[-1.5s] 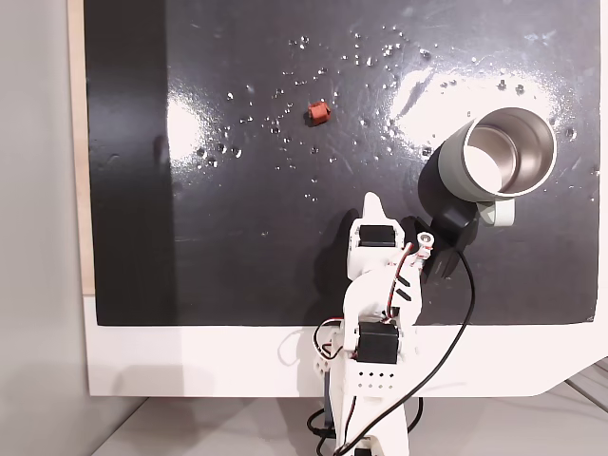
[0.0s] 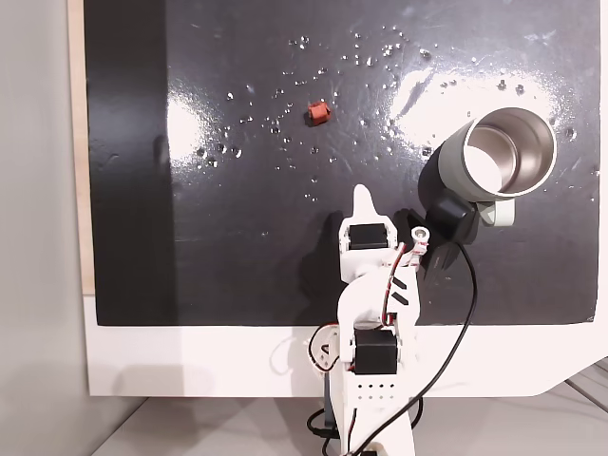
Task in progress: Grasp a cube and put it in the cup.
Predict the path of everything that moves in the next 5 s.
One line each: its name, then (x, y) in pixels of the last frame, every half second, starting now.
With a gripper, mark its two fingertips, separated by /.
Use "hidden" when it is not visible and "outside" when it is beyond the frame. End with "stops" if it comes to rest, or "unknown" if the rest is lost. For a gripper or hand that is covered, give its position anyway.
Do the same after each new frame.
gripper: (364, 188)/(365, 188) (366, 148)/(366, 148) (359, 113)/(359, 113) (326, 124)/(326, 124) (312, 129)/(312, 129) (310, 137)/(310, 137) (319, 134)/(309, 96) (336, 124)/(330, 86) (337, 121)/(332, 85) (334, 123)/(329, 89) (323, 129)/(316, 98)

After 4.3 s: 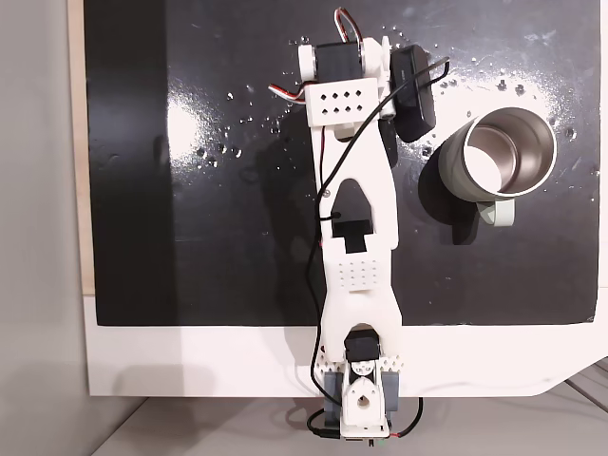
small red cube: hidden hidden hidden hidden hidden hidden hidden hidden (554, 153) (539, 155) (479, 158)
gripper: (337, 123)/(332, 89) (325, 126)/(319, 93) (324, 131)/(318, 104) (324, 131)/(322, 121) (314, 112)/(312, 102) (327, 89)/(325, 76) (371, 83)/(372, 69) (528, 109)/(535, 96) (560, 162)/(567, 151) (541, 163)/(546, 151) (539, 162)/(558, 120)

